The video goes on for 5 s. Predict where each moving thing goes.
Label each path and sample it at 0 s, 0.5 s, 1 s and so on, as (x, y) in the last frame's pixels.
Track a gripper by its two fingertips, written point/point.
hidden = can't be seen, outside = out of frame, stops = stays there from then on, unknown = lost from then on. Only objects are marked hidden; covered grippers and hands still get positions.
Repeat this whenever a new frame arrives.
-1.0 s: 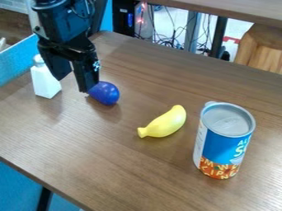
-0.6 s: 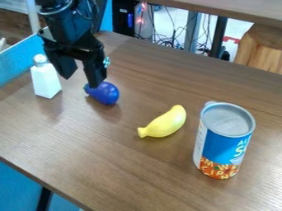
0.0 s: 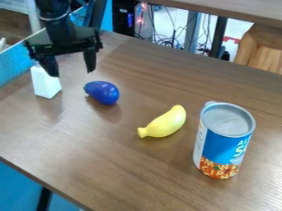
blue toy eggplant: (102, 93) (102, 93) (102, 93) (102, 93) (103, 93) (99, 91) (80, 81) (41, 103) (28, 113) (26, 115) (19, 123)
black robot gripper: (56, 77)/(91, 72) (76, 87)/(103, 73) (81, 85)/(103, 72) (84, 90)/(104, 78) (91, 99)/(110, 88) (92, 105)/(112, 94) (67, 94)/(97, 87) (24, 115)/(60, 115) (13, 123)/(46, 126) (13, 122)/(41, 128) (7, 125)/(36, 130)

